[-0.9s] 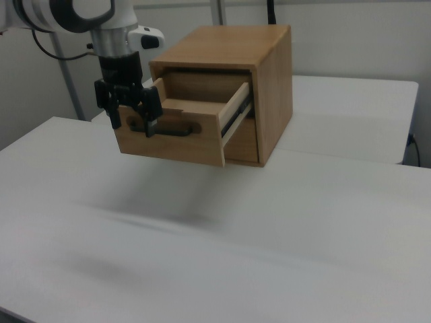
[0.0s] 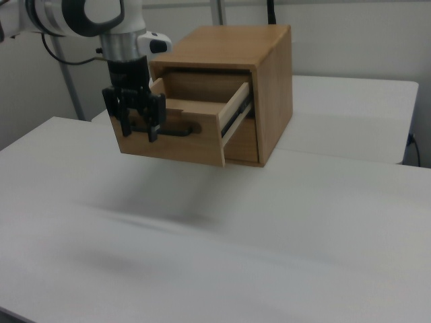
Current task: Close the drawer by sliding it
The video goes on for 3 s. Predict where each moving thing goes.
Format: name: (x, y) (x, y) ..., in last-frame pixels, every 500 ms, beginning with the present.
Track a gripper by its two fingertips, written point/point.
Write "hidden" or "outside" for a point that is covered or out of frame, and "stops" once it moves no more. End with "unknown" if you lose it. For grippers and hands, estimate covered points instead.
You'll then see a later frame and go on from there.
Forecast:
wooden drawer with black handle: (182, 120) (182, 120) (190, 111) (199, 102) (203, 98) (206, 94) (209, 92)
black robot gripper: (127, 135)/(152, 141) (143, 143)/(149, 145) (157, 128)/(160, 129) (171, 110)/(174, 111) (176, 105)/(179, 106) (181, 101)/(183, 102) (185, 98)/(187, 98)

